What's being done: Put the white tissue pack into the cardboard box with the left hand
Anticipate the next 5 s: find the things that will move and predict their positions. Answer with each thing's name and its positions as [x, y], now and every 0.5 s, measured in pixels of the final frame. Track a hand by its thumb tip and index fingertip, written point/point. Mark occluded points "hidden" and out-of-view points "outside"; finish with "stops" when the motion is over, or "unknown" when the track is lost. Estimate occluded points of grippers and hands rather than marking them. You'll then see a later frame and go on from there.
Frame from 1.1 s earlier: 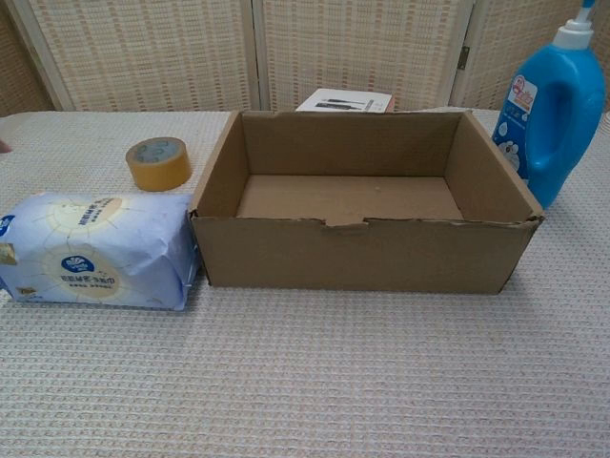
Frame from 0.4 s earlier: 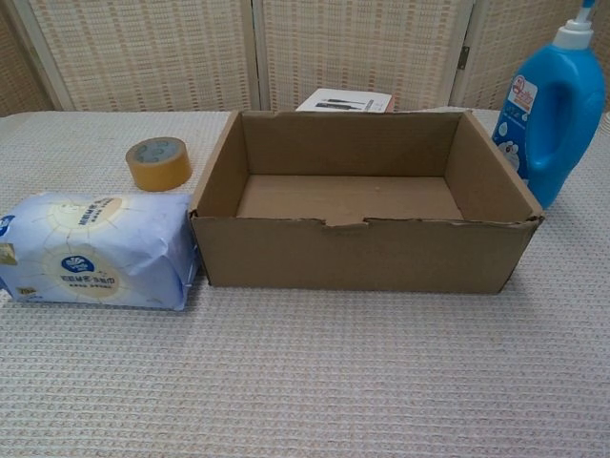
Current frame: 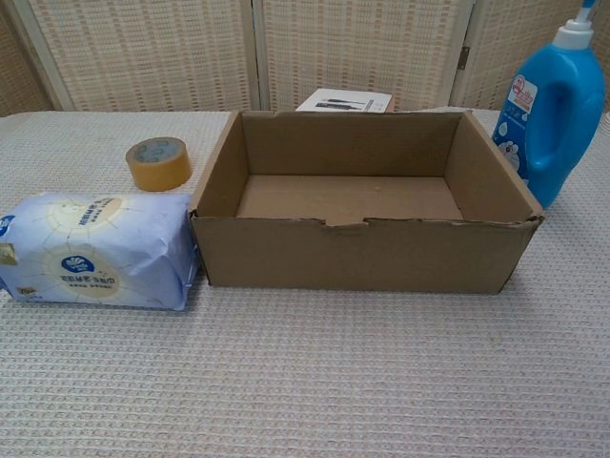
pale lavender-white tissue pack: [97, 250] [97, 250] [97, 250] [97, 250] [97, 250] [93, 249] [81, 246] [59, 146] [126, 81] [239, 52] [338, 73]
left robot hand: outside outside [39, 246]/[104, 135] [81, 267]/[140, 169] [92, 277]/[151, 190] [87, 277]/[142, 198] [71, 271]/[120, 198] [52, 172]/[95, 95] [122, 108]/[161, 31] [238, 77]/[277, 5] [331, 102]/[375, 17]

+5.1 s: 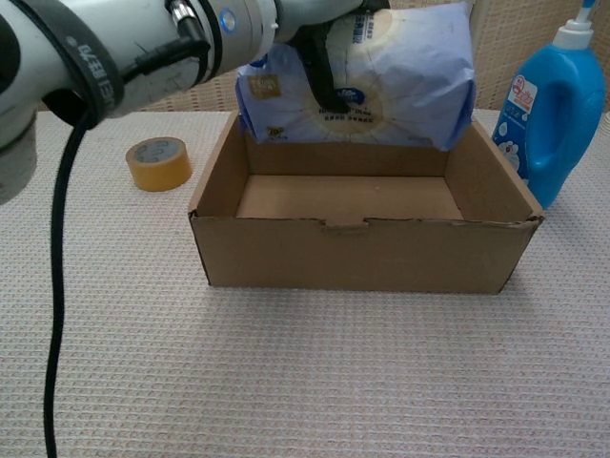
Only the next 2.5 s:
pale lavender-white tissue pack: [356, 80] [374, 94] [354, 186] stops
left robot hand: [348, 110]/[394, 21] [364, 128]/[404, 38] [327, 104]/[368, 4] [189, 55]/[226, 0] [10, 17]/[43, 0] outside

